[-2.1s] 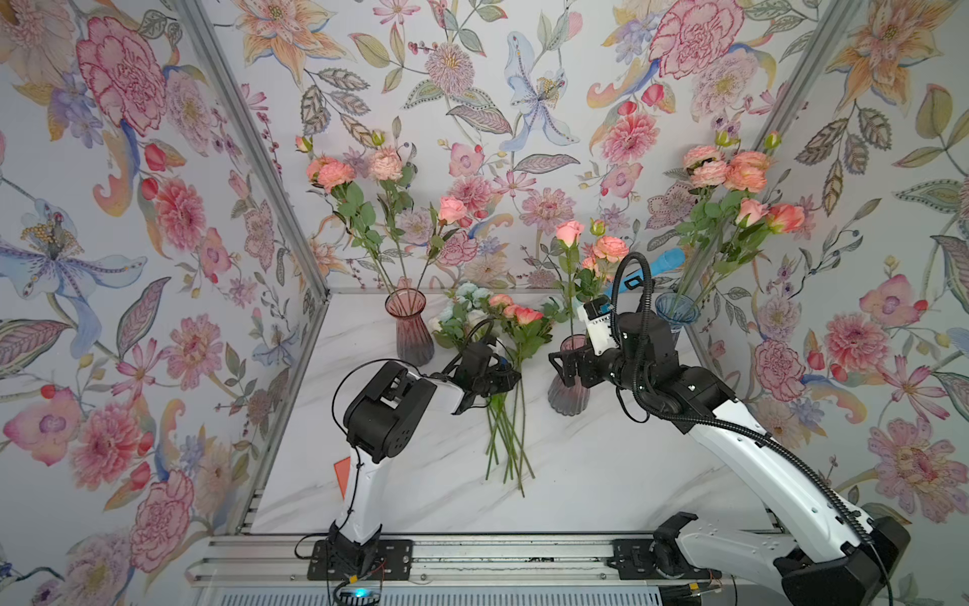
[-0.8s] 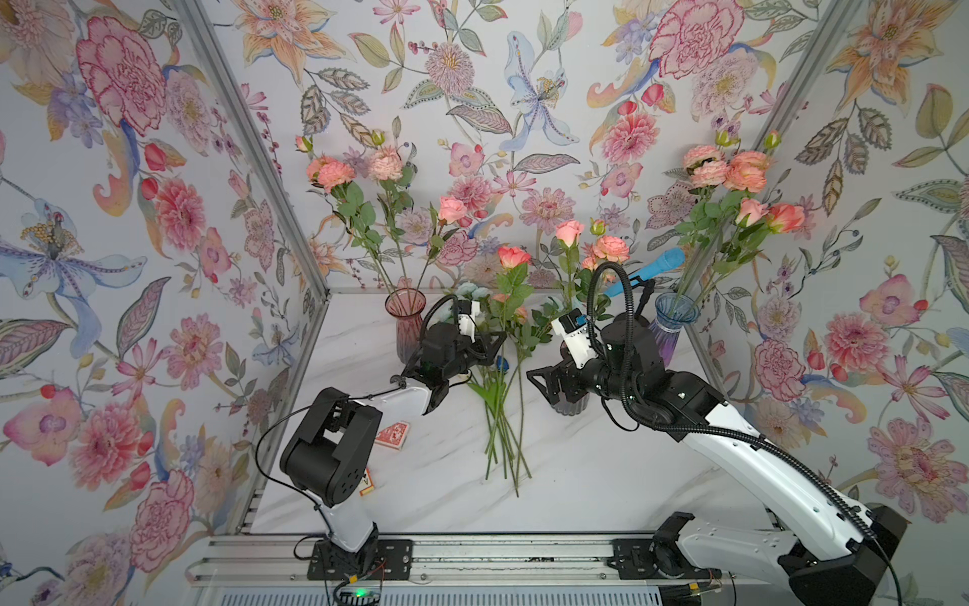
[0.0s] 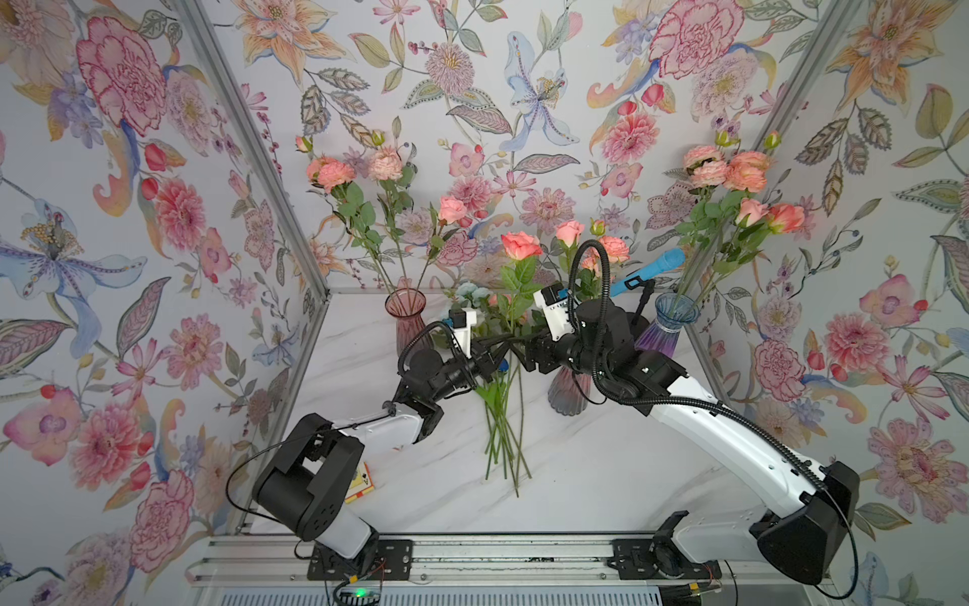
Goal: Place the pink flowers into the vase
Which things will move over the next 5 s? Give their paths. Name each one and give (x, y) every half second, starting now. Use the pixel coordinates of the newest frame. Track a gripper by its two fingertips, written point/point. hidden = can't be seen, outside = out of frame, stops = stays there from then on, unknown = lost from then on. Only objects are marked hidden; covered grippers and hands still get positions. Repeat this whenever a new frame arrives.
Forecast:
single pink rose stem: (515, 308) (517, 308) (519, 309) (532, 290) (553, 258) (571, 236) (579, 256) (587, 276) (589, 292) (566, 291) (566, 290)
robot's left gripper: (513, 337)/(514, 338) (521, 341)/(522, 342) (523, 342)/(524, 343) (522, 342)/(526, 346) (516, 343)/(534, 357) stops
robot's right gripper: (508, 342)/(535, 330) (506, 331)/(528, 322) (511, 326)/(521, 322) (514, 323)/(516, 322) (530, 295)/(531, 294) (567, 242)/(570, 240) (624, 220)/(627, 219) (594, 282)/(597, 282) (586, 306)/(592, 304) (584, 308)/(605, 303) (584, 312)/(628, 302)

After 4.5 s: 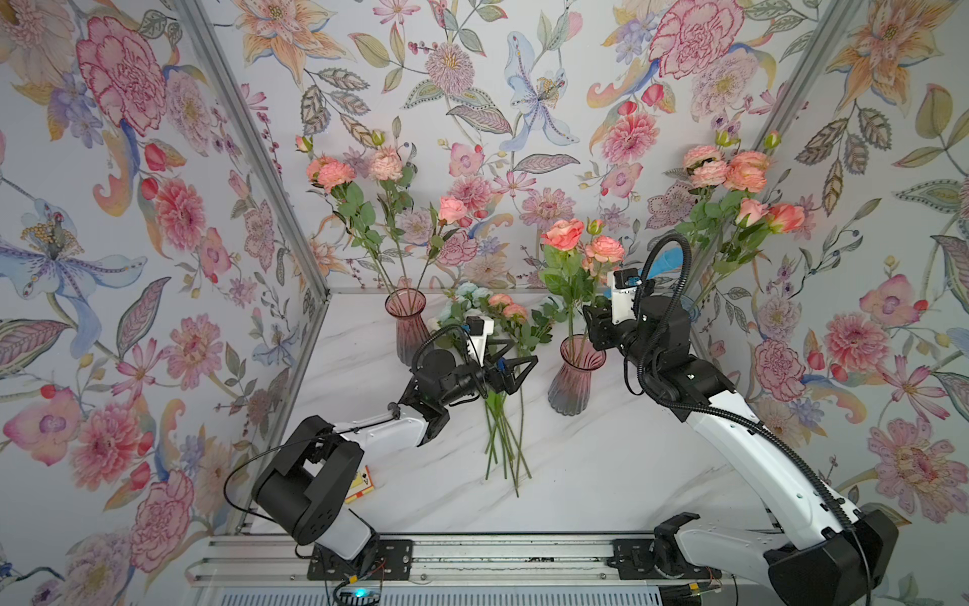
pink flower stem with two blooms and a bud: (504, 364) (504, 364) (504, 364) (504, 364) (504, 364) (504, 364) (504, 364) (504, 364) (504, 364) (497, 345) (486, 311)
robot's left gripper: (515, 343)/(537, 360) (515, 350)/(540, 359) (513, 380)/(540, 378) (520, 383)/(540, 379) (522, 379)/(540, 375) (515, 368)/(533, 367) (515, 364)/(530, 363) (518, 362)/(525, 361) (520, 362)/(522, 362) (508, 346)/(510, 345) (496, 310)/(497, 310)
robot's right gripper: (584, 308)/(605, 303) (584, 312)/(628, 302) (590, 318)/(634, 308) (570, 338)/(608, 322) (567, 342)/(605, 326) (560, 346)/(596, 328) (557, 348)/(593, 329) (562, 348)/(599, 329) (563, 347)/(600, 329) (561, 347)/(599, 330) (545, 347)/(581, 327)

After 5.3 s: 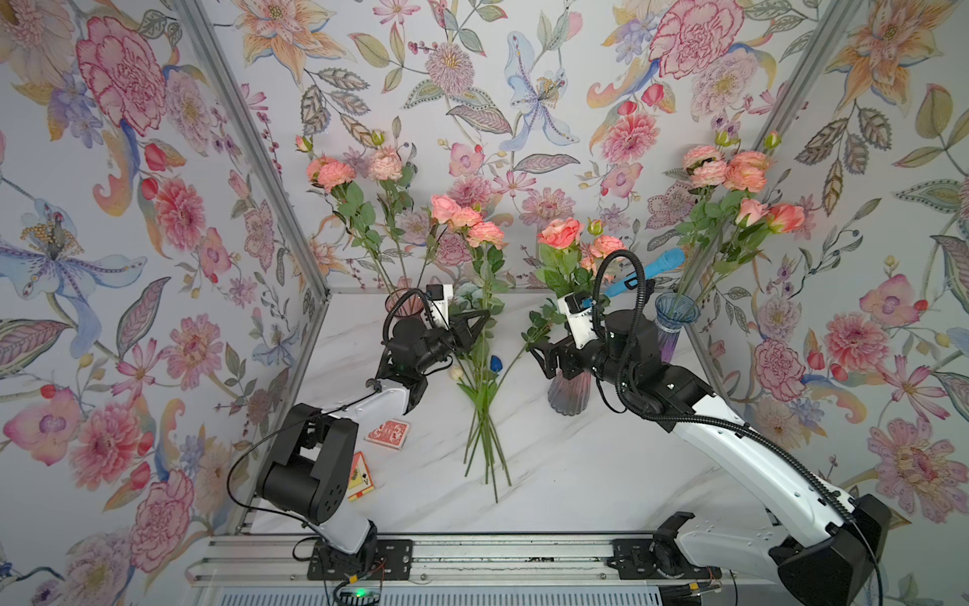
pink flower stem with two blooms and a bud: (478, 291) (471, 268) (469, 268) (469, 274) (478, 270) (503, 252) (545, 209) (605, 165) (621, 168) (591, 241) (591, 259)
robot's left gripper: (488, 312)/(489, 313) (482, 301)/(483, 301) (483, 300)/(484, 301) (485, 301)/(487, 302) (484, 301)/(491, 305) (477, 303)/(498, 315) (476, 311)/(500, 324) (487, 318)/(516, 338) stops
robot's right gripper: (529, 346)/(563, 327) (492, 352)/(522, 329) (482, 342)/(505, 324) (482, 336)/(487, 333) (489, 330)/(490, 329) (513, 316)/(514, 315) (537, 284)/(539, 284) (597, 253)/(599, 252) (608, 254)/(610, 254) (592, 315)/(594, 315) (592, 332)/(594, 331)

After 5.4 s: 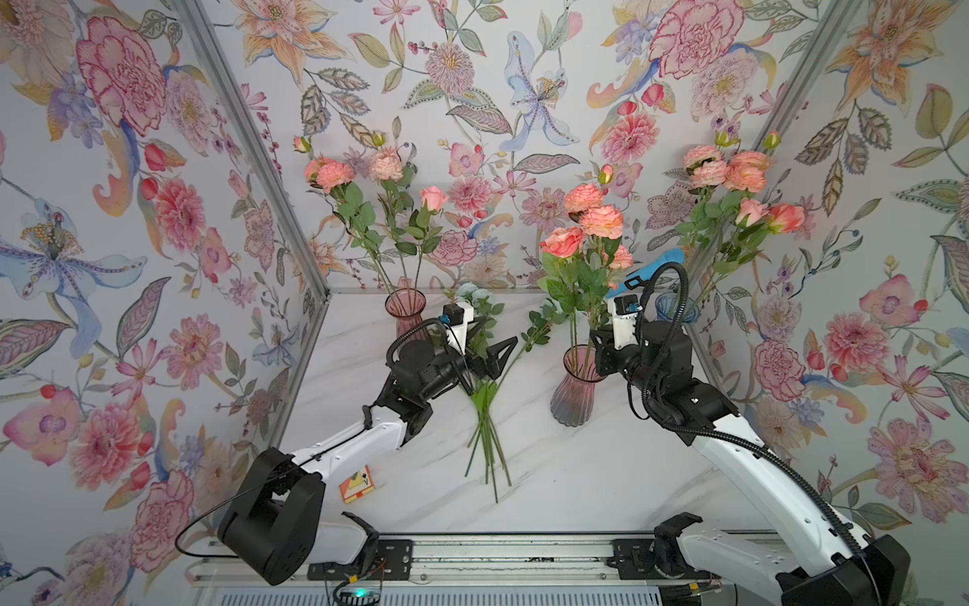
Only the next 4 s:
robot's left gripper: (487, 320)/(517, 340) (487, 320)/(517, 340) (487, 320)/(517, 340) (488, 320)/(517, 340) (456, 304)/(495, 327) (381, 311)/(426, 319) (332, 370)/(375, 364) stops
robot's right gripper: (591, 333)/(597, 331) (587, 332)/(606, 328) (587, 330)/(626, 321) (610, 322)/(658, 314) (661, 316)/(709, 325) (632, 359)/(673, 365) (619, 371)/(660, 371) (619, 377)/(659, 378) (621, 381)/(660, 383)

